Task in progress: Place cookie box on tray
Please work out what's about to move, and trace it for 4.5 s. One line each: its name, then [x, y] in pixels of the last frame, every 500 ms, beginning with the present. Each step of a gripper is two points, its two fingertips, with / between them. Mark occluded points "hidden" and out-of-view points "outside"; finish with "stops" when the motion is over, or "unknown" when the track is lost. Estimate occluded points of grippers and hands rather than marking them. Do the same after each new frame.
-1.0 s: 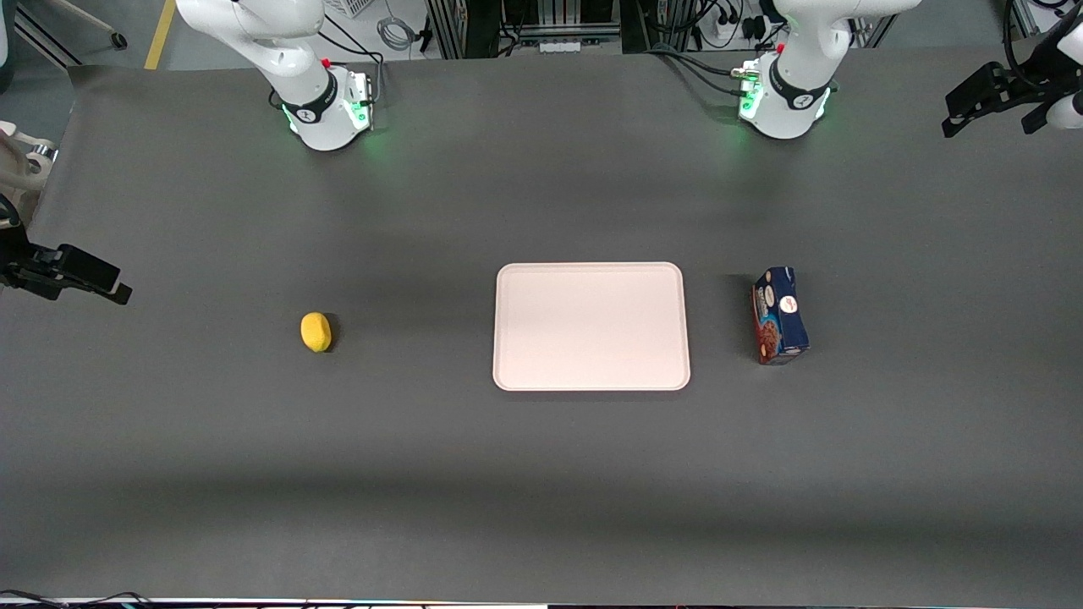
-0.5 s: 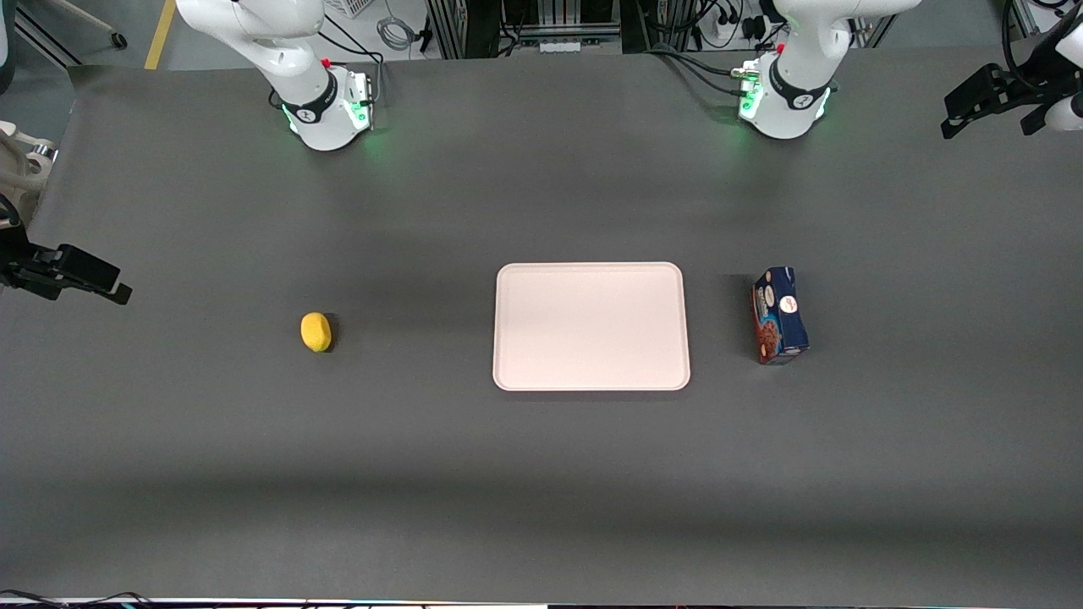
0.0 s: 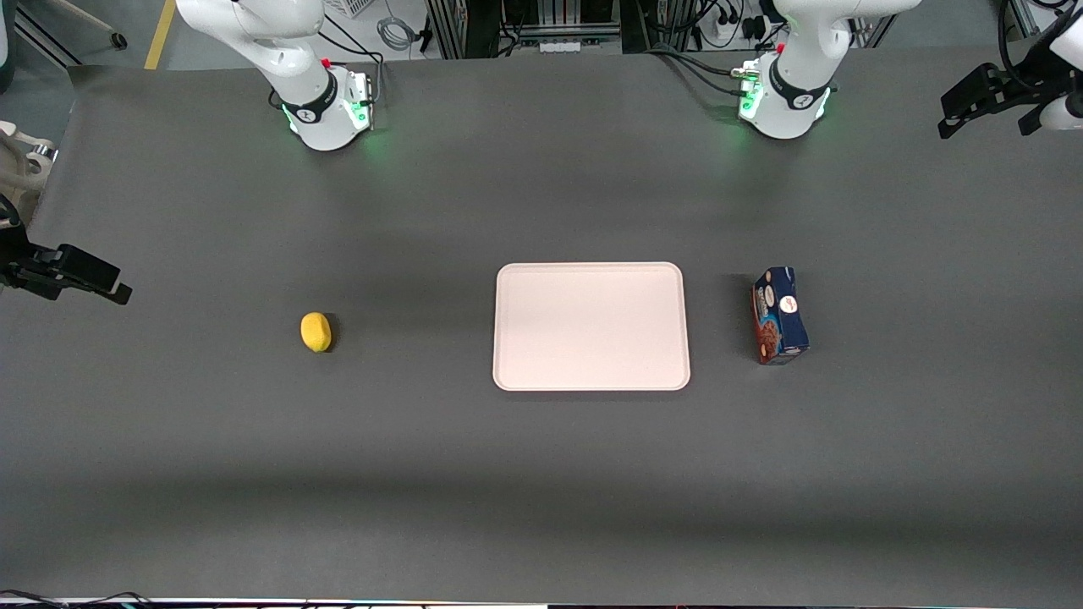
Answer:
blue cookie box: [780, 315] [780, 315] [780, 315] [780, 315] [780, 315] [785, 318] [780, 316] [684, 316] [672, 332] [672, 335]
right gripper: [939, 124]/[944, 137] [924, 132]/[929, 147] [860, 231]/[864, 250] [800, 316]/[799, 337] [770, 306]/[773, 328] [775, 310]/[778, 332] [780, 306]/[783, 328] [674, 308]/[677, 330] [662, 321]/[665, 342] [662, 323]/[665, 345]

